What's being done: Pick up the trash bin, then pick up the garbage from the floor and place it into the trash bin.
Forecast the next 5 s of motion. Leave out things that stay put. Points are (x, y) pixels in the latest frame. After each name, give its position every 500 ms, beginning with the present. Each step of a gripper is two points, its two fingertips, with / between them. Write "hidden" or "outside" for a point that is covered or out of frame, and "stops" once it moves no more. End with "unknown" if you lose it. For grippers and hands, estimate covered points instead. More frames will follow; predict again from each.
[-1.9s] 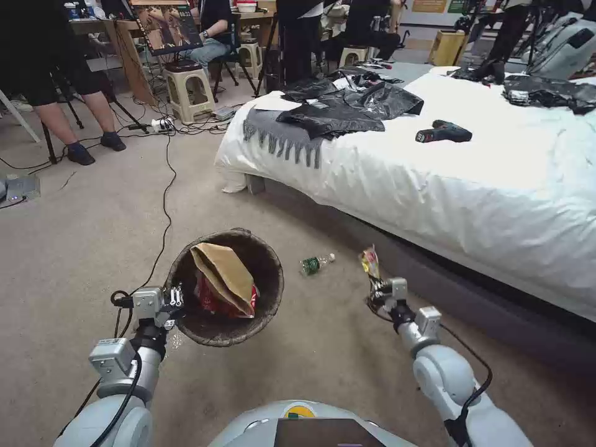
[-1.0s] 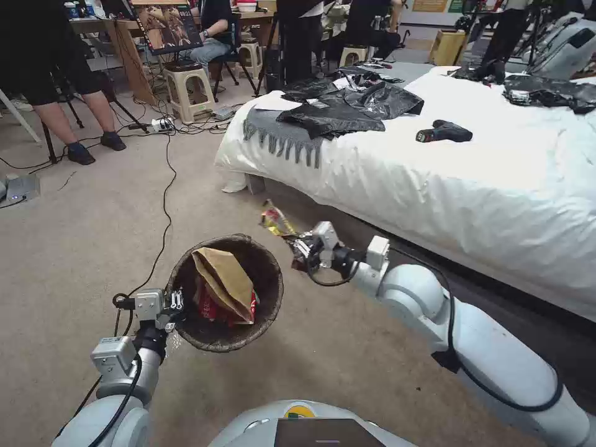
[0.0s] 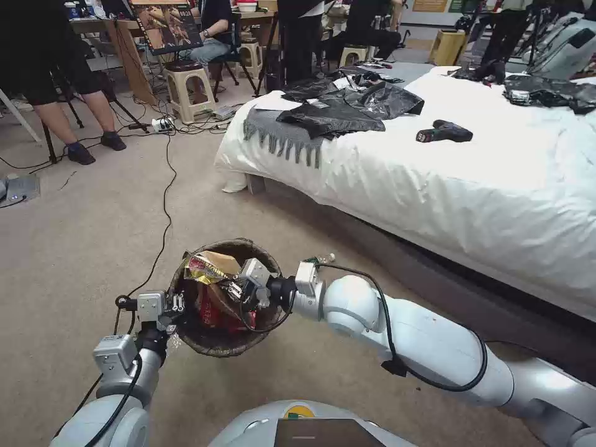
dark round trash bin: (226, 298) (226, 297) (226, 297) (225, 296) (225, 292) (224, 289) stops
yellow foil snack wrapper: (215, 277) (219, 273) (228, 284) (233, 292) (231, 291) (228, 289) stops
plastic bottle with green label: (317, 264) (317, 264) (317, 264) (317, 264) (317, 264) (317, 264) (317, 264) (317, 264) (315, 268) (316, 276) (318, 285)
robot's right gripper: (212, 279)/(212, 279) (218, 275)/(209, 290) (230, 263)/(208, 300) (241, 253)/(216, 293) (277, 228)/(248, 257) (325, 220)/(291, 237) (361, 241)/(325, 252) (364, 244)/(328, 254) stops

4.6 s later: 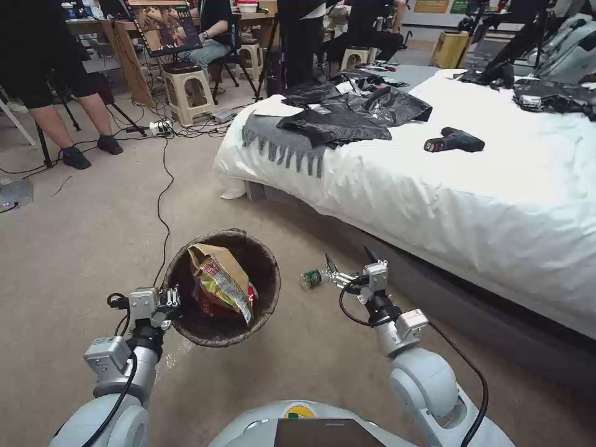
dark round trash bin: (222, 288) (222, 288) (219, 287) (210, 286) (207, 284) (207, 284) (210, 285) (212, 286) stops
yellow foil snack wrapper: (224, 289) (224, 289) (222, 288) (214, 285) (211, 283) (211, 283) (213, 284) (216, 285) stops
plastic bottle with green label: (317, 277) (318, 287) (319, 292) stops
brown paper bag: (221, 278) (221, 278) (218, 278) (210, 275) (206, 274) (206, 274) (209, 275) (211, 276) stops
red snack bag: (221, 298) (221, 298) (218, 297) (212, 295) (209, 294) (209, 293) (211, 294) (214, 296) stops
robot's left gripper: (178, 271)/(178, 271) (177, 271)/(178, 271) (177, 271)/(177, 271) (166, 271)/(166, 271) (160, 270)/(161, 270) (161, 269)/(162, 269) (165, 269)/(166, 269) (167, 271)/(167, 271) (169, 271)/(169, 271) stops
robot's right gripper: (363, 248)/(327, 256) (362, 248)/(326, 257) (355, 253)/(320, 263) (342, 262)/(312, 269) (337, 263)/(309, 266) (339, 272)/(312, 270) (332, 280)/(306, 276) (325, 282)/(300, 278) (329, 282)/(305, 276) (332, 285)/(308, 279) (332, 293)/(308, 286)

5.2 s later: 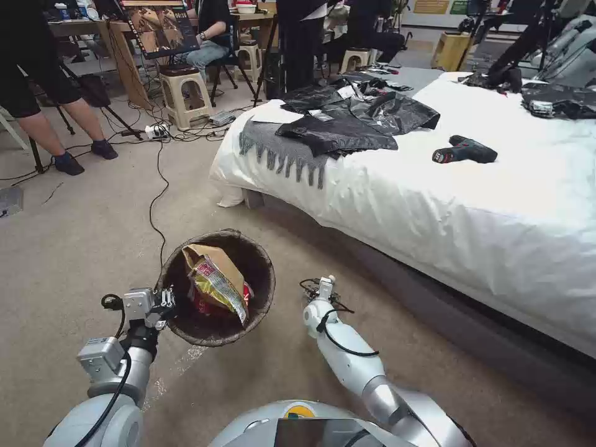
yellow foil snack wrapper: (219, 287) (218, 286) (218, 286) (217, 285) (217, 285) (219, 287) (218, 292) (217, 297) (216, 302) (213, 307) (214, 308)
plastic bottle with green label: (319, 291) (322, 285) (324, 279) (327, 273) (312, 254) (294, 233) (267, 245) (240, 256) (223, 266) (222, 271) (226, 276)
red snack bag: (217, 297) (216, 297) (216, 296) (215, 296) (215, 296) (217, 298) (217, 301) (216, 304) (216, 307) stops
robot's right gripper: (333, 295)/(309, 288) (327, 292)/(312, 288) (328, 291)/(318, 289) (327, 270)/(318, 271) (308, 251)/(299, 256) (290, 231)/(281, 238) (251, 226)/(242, 236) (224, 249)/(215, 262) (215, 271)/(205, 284) (215, 272)/(205, 285) (225, 263)/(200, 292)

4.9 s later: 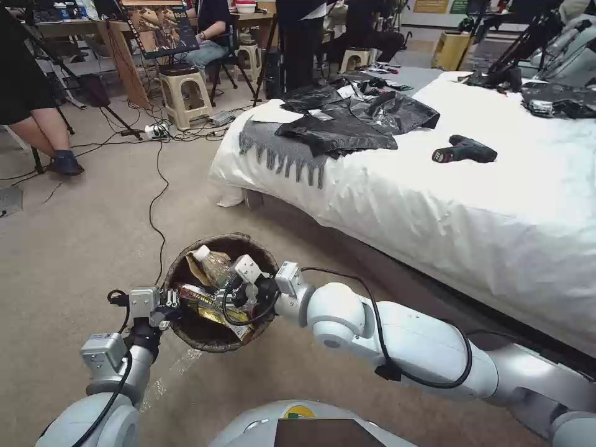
plastic bottle with green label: (223, 273) (237, 288) stops
robot's right gripper: (222, 266)/(202, 290) (227, 260)/(197, 297) (227, 248)/(193, 287) (255, 215)/(221, 248) (296, 207)/(261, 231) (343, 220)/(307, 235) (390, 238)/(350, 247) (415, 249)/(372, 253) stops

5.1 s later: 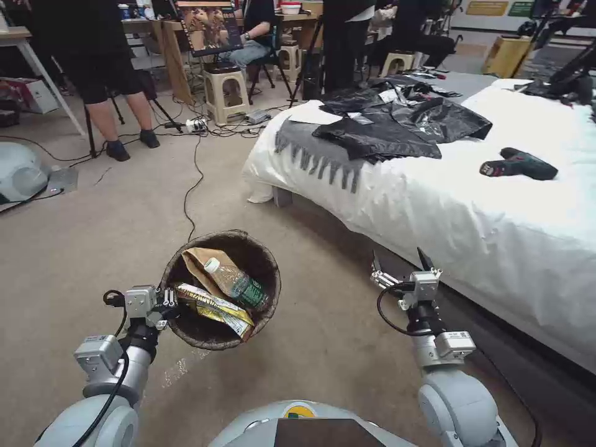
dark round trash bin: (221, 291) (220, 291) (220, 291) (220, 291) (220, 291) (220, 291) (220, 291) (219, 292) (217, 295) (215, 298) (209, 309)
yellow foil snack wrapper: (214, 306) (214, 306) (214, 306) (214, 306) (214, 306) (214, 306) (214, 306) (214, 307) (212, 310) (210, 313) (204, 321)
plastic bottle with green label: (237, 284) (237, 284) (237, 284) (237, 284) (237, 284) (237, 284) (237, 284) (236, 285) (233, 286) (231, 288) (223, 295)
brown paper bag: (214, 279) (213, 279) (213, 279) (213, 279) (213, 279) (213, 279) (213, 279) (212, 280) (211, 283) (209, 286) (200, 296)
red snack bag: (216, 308) (216, 308) (216, 308) (216, 308) (216, 308) (216, 308) (216, 308) (215, 309) (213, 313) (211, 316) (205, 331)
robot's left gripper: (177, 271)/(177, 271) (176, 271)/(176, 271) (176, 271)/(176, 271) (176, 271)/(176, 271) (176, 271)/(176, 271) (176, 271)/(176, 271) (176, 271)/(176, 271) (176, 270)/(176, 270) (175, 269)/(176, 269) (172, 280)/(172, 280) (164, 295)/(164, 295)

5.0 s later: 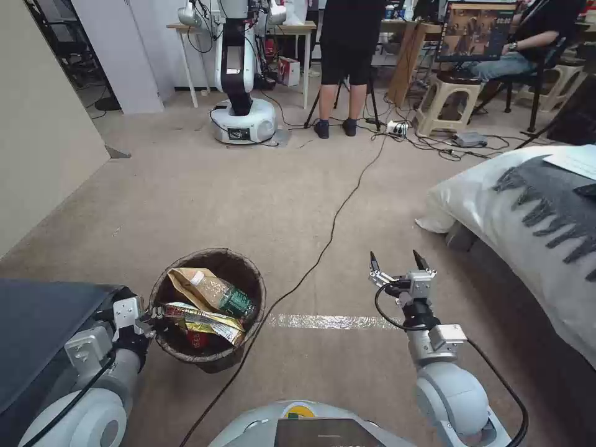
dark round trash bin: (209, 309) (208, 309) (210, 314) (212, 316) (214, 320) (215, 324) (215, 327) (215, 329) stops
yellow foil snack wrapper: (204, 321) (204, 320) (207, 324) (209, 325) (211, 328) (211, 331) (211, 334) (210, 336) (212, 334) (217, 330) (222, 325)
plastic bottle with green label: (223, 295) (223, 294) (225, 297) (227, 299) (228, 302) (228, 306) (228, 311) (228, 313) (228, 314) hidden hidden
brown paper bag: (200, 296) (200, 296) (203, 300) (205, 302) (206, 305) (207, 309) (207, 313) (207, 316) stops
red snack bag: (205, 331) (205, 331) (208, 334) (211, 337) (213, 340) (213, 344) (213, 348) stops
robot's left gripper: (164, 295)/(164, 295) (164, 296)/(165, 296) (168, 301)/(169, 301) (171, 305)/(172, 305) (176, 309)/(176, 309) (176, 316)/(176, 316) (177, 320)/(177, 320) (178, 323)/(178, 323) (177, 325)/(181, 323) (165, 328)/(190, 317) (153, 331)/(191, 315)

